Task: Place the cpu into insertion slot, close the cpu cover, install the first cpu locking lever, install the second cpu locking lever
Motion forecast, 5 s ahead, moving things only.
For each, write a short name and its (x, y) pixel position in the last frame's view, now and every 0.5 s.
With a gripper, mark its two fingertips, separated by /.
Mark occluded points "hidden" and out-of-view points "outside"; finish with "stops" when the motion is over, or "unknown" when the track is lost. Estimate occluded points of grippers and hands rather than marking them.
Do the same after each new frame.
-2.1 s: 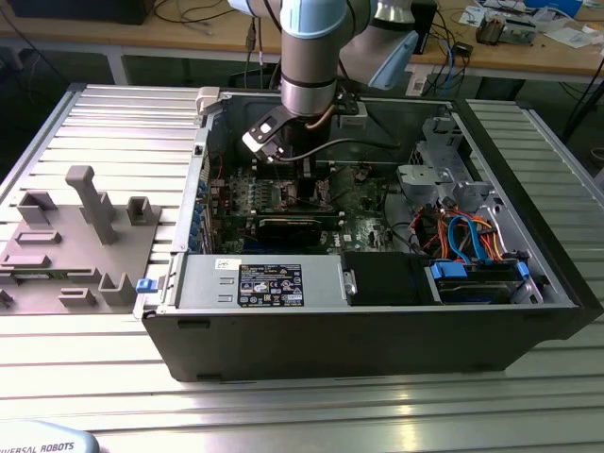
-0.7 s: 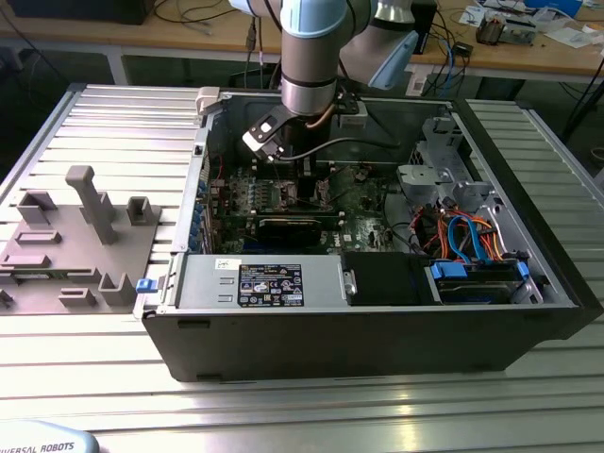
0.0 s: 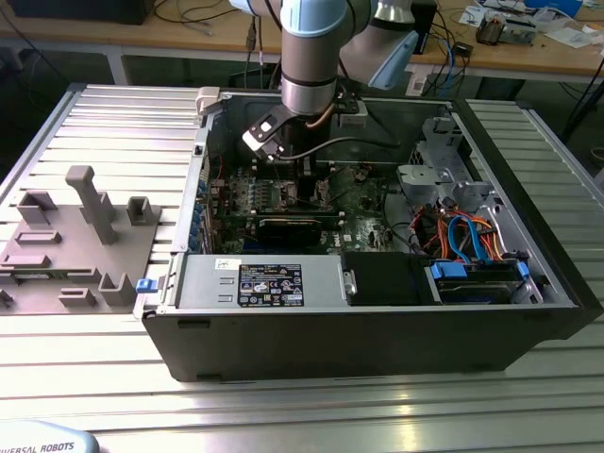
gripper: (302, 204)/(300, 184) (303, 199)/(301, 180) (303, 197)/(301, 182) (302, 191)/(302, 185) (303, 181)/(303, 181) (304, 174)/(304, 174) (305, 167)/(305, 166) stops

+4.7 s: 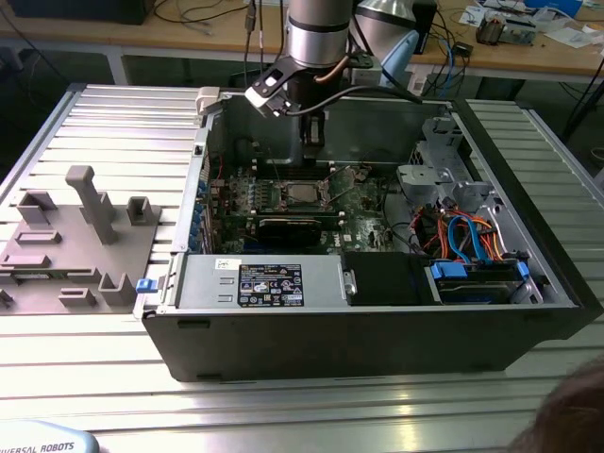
gripper: (307, 166)/(307, 166) (310, 166)/(310, 166) (314, 166)/(314, 166) (316, 166)/(316, 166) (319, 166)/(319, 166) (322, 166)/(322, 166) (325, 166)/(325, 166) (327, 166)/(327, 166) (329, 166)/(329, 166) (332, 166)/(332, 166) (335, 166)/(335, 166)

